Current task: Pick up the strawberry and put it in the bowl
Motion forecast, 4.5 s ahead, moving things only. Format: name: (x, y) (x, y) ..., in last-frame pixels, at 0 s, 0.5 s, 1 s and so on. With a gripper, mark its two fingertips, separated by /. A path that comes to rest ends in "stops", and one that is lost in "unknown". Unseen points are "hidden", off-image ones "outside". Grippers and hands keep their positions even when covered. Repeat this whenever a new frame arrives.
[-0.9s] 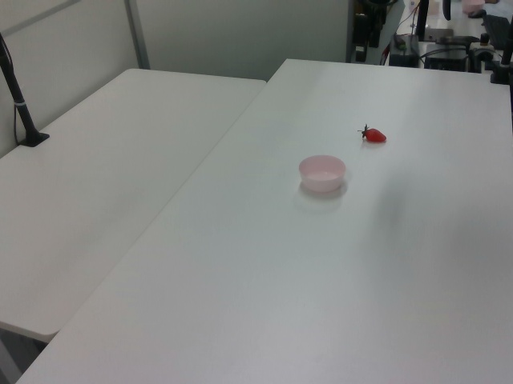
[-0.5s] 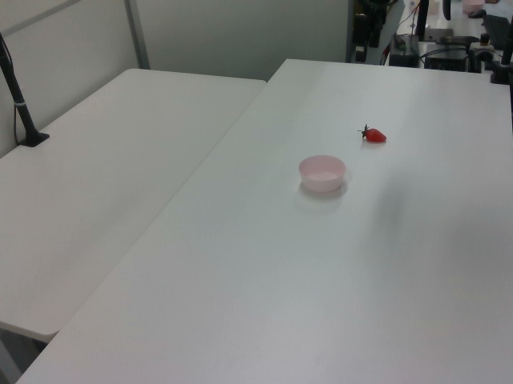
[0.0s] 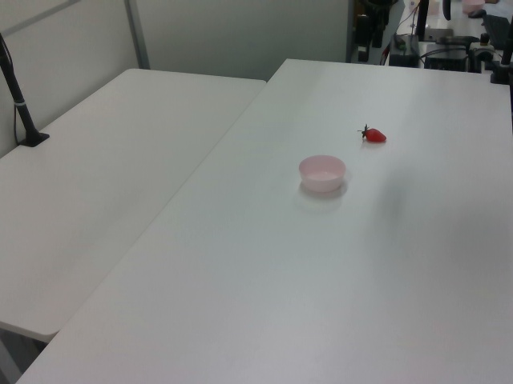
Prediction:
red strawberry: (374, 135) (374, 135) (374, 135) (373, 135) (366, 128) (334, 126) (323, 152) (325, 175) stops
gripper: (363, 60)/(377, 46) (378, 76)/(387, 61) (377, 112)/(385, 96) (373, 135)/(379, 123) (362, 132)/(366, 124) (329, 130)/(333, 122) (317, 157)/(322, 148) (319, 146)/(332, 127) (348, 92)/(363, 72) (372, 65)/(388, 48)

